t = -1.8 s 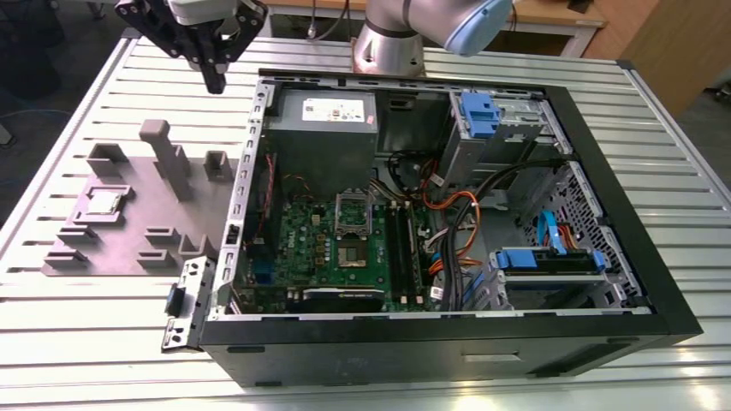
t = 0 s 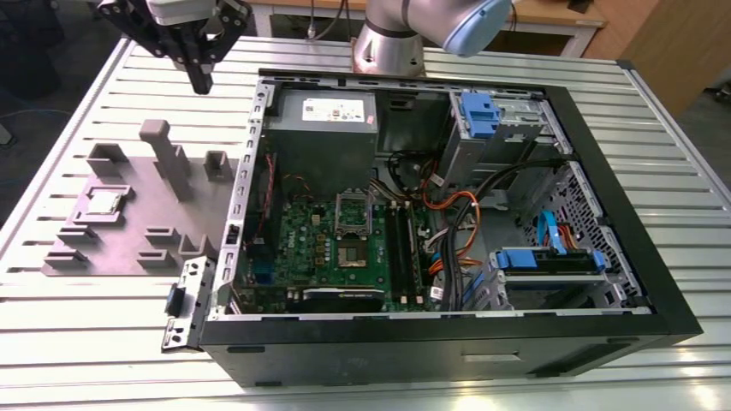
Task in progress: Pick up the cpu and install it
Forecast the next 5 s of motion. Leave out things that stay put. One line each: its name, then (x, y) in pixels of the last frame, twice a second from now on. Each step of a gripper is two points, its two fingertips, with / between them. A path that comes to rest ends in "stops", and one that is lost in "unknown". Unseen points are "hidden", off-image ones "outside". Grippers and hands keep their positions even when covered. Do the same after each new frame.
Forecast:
gripper: (208, 95)/(207, 95) (204, 95)/(204, 95) (201, 95)/(200, 95) (198, 95)/(197, 95) (195, 95)/(194, 95) (193, 96)/(192, 96) (192, 96)/(192, 96) (190, 96)/(190, 96) (188, 96)/(187, 96) stops

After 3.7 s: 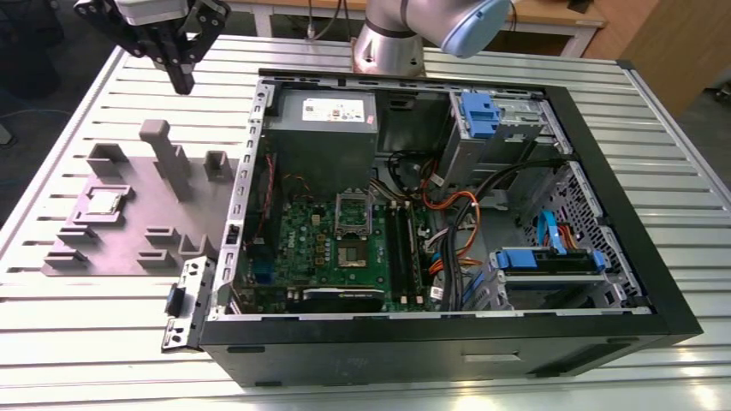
gripper: (189, 96)/(189, 96) (187, 96)/(186, 96) (184, 96)/(184, 96) (182, 96)/(181, 96) (179, 96)/(179, 96) (177, 96)/(177, 96) (176, 96)/(175, 96) stops

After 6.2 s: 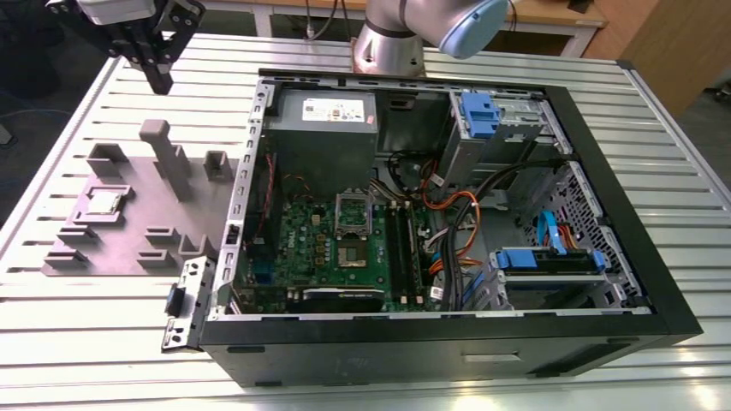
gripper: (168, 96)/(167, 96) (166, 96)/(166, 96) (165, 96)/(165, 96) (164, 96)/(164, 96) (163, 96)/(162, 96) (160, 97)/(159, 97) (156, 97)/(156, 97) (153, 97)/(153, 97) (149, 97)/(149, 97) stops

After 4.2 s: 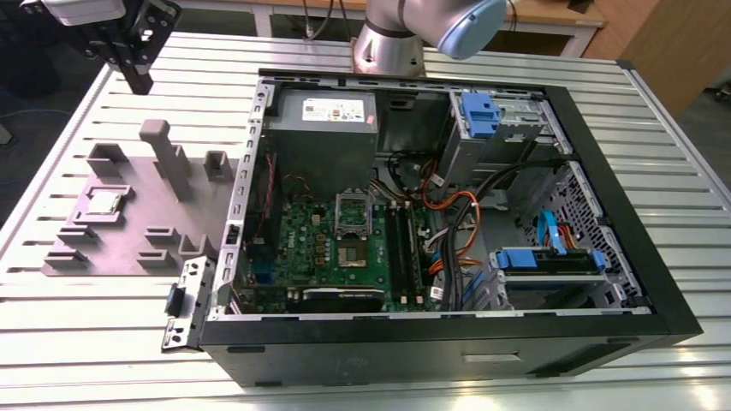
gripper: (148, 97)/(147, 97) (145, 97)/(145, 97) (144, 97)/(144, 97) (142, 97)/(141, 97) (139, 97)/(138, 97) (137, 97)/(136, 97) (134, 97)/(134, 97) (132, 97)/(131, 97) (129, 97)/(128, 97) (113, 98)/(113, 98) (103, 103)/(102, 103)

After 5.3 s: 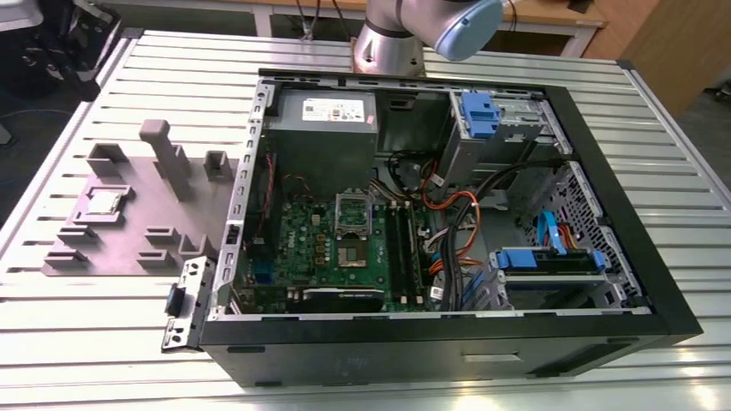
gripper: (94, 105)/(94, 105) (73, 106)/(72, 106) (51, 107)/(51, 107) (39, 108)/(38, 108) (38, 108)/(37, 108) (36, 108)/(36, 108) (35, 108)/(35, 108) stops

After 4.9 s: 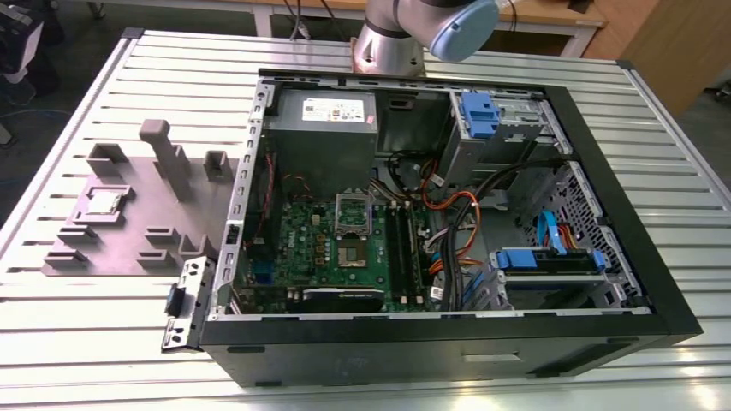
gripper: (31, 108)/(30, 108) (37, 109)/(21, 108) (45, 109)/(9, 107) (51, 107)/outside (52, 107)/outside stops

